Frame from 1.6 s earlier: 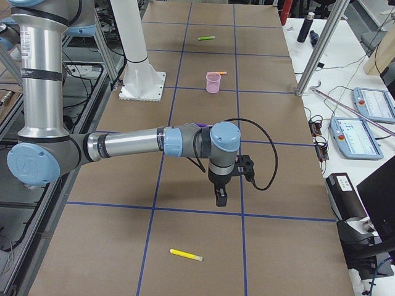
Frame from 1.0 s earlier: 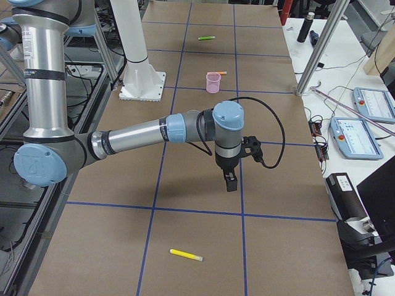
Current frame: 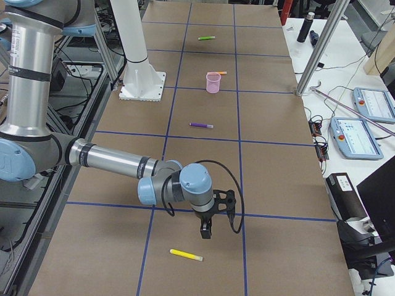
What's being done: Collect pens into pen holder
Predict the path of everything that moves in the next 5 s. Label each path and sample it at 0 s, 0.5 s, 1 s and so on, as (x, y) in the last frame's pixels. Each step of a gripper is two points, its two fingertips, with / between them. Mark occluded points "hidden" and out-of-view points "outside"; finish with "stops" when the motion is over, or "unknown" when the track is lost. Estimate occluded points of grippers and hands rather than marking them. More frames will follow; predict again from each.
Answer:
yellow pen: (186, 255) (186, 255) (186, 255) (186, 255) (186, 255) (186, 255) (186, 255) (187, 255) (187, 254) (188, 254) (205, 225)
robot's right gripper: (210, 210)/(209, 233) (205, 232)/(199, 255) (200, 237)/(194, 257) (198, 239)/(193, 257) (194, 248)/(189, 263) (192, 250)/(188, 263) (192, 251)/(189, 263) (192, 252)/(189, 262) (193, 251)/(190, 261) (193, 253)/(192, 257) (203, 244)/(203, 248)

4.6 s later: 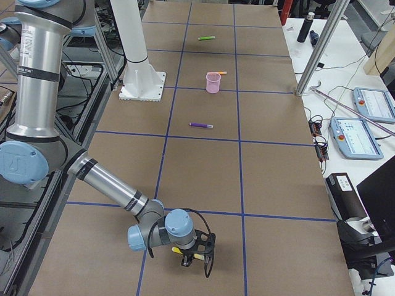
yellow pen: (188, 253) (213, 214) (237, 174) (252, 132) (243, 87) (231, 74) (219, 64) (216, 72) (213, 80) stops
robot's left gripper: outside outside outside outside outside outside/(232, 3) (239, 0)/(232, 4) (239, 0)/(232, 5) (238, 0)/(232, 5) (235, 2)/(231, 7) (222, 12)/(221, 16)
robot's right gripper: (194, 253)/(193, 257) (209, 238)/(209, 242) (247, 188)/(248, 191) (258, 124)/(259, 127) (247, 81)/(248, 84) (231, 62)/(232, 65) (220, 60)/(221, 62) (219, 66)/(220, 68) (216, 63)/(219, 70) (224, 64)/(227, 75) (239, 77)/(240, 89)

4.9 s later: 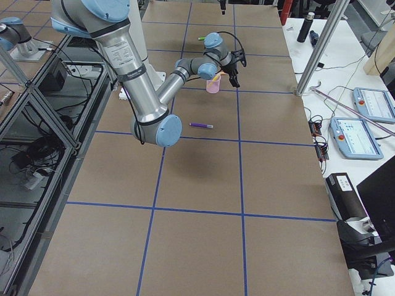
green pen: (207, 38) (207, 38) (207, 38) (207, 38) (207, 36) (208, 35) (217, 35) (228, 34) (225, 44) (221, 55) (218, 66)
robot's left gripper: (224, 10)/(223, 14) (216, 22)/(216, 27) (212, 31)/(212, 36) (211, 35)/(211, 39) (211, 37)/(211, 38) (212, 36)/(212, 37) (224, 35)/(224, 35) (236, 31)/(235, 32) (231, 40)/(229, 41) (227, 52)/(226, 53) (224, 63)/(223, 63)
robot's right gripper: (237, 75)/(239, 87) (246, 90)/(250, 103) (250, 104)/(257, 118) (250, 107)/(257, 121) (250, 107)/(257, 121) (250, 108)/(257, 122) stops

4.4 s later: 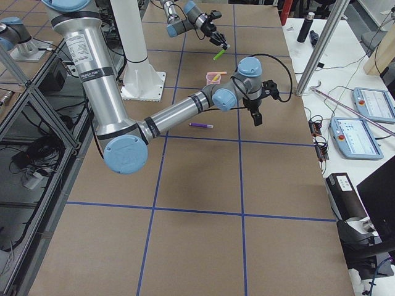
green pen: (222, 52) (219, 63) (216, 74) (214, 81) hidden hidden hidden hidden (214, 81) stops
robot's left gripper: (227, 49)/(226, 49) (225, 61)/(224, 62) (223, 64)/(222, 65) (221, 60)/(214, 62) (223, 55)/(216, 59) (225, 42)/(219, 47) (225, 25)/(223, 31) stops
robot's right gripper: (250, 110)/(257, 125) (250, 110)/(257, 125) (250, 110)/(257, 125) (251, 107)/(257, 122) (250, 101)/(253, 116) (240, 97)/(240, 111) (223, 106)/(222, 118) (210, 114)/(209, 125) (205, 121)/(204, 130) (205, 124)/(204, 129) (204, 125)/(204, 129)

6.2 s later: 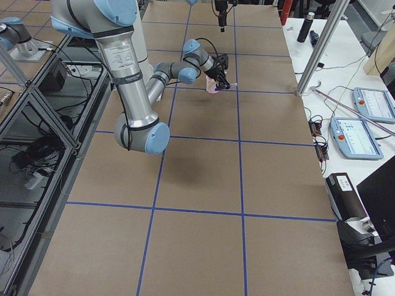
purple pen: (226, 87) (223, 76) (220, 74) (217, 77) (214, 81) hidden hidden hidden hidden hidden hidden
robot's left gripper: (224, 26)/(222, 32) (223, 29)/(221, 35) (224, 29)/(221, 35) (224, 29)/(222, 35) (224, 29)/(222, 36) (221, 37)/(219, 43) (220, 48)/(220, 55) (223, 59)/(224, 67) (220, 67)/(221, 73) (219, 70)/(220, 74) (219, 71)/(220, 74)
robot's right gripper: (229, 86)/(229, 88) (227, 72)/(226, 74) (224, 70)/(224, 72) (222, 72)/(222, 74) (220, 63)/(220, 73) (231, 69)/(230, 80) (246, 77)/(245, 90) (253, 88)/(255, 101) (253, 93)/(257, 107) stops

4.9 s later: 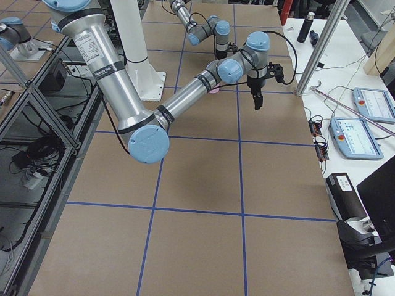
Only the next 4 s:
robot's left gripper: (219, 71)/(220, 74) (219, 71)/(219, 74) (219, 71)/(219, 74) (219, 72)/(219, 74) (221, 68)/(221, 70) (225, 57)/(224, 58) (231, 57)/(230, 57) (229, 63)/(227, 63) (225, 68)/(224, 69)

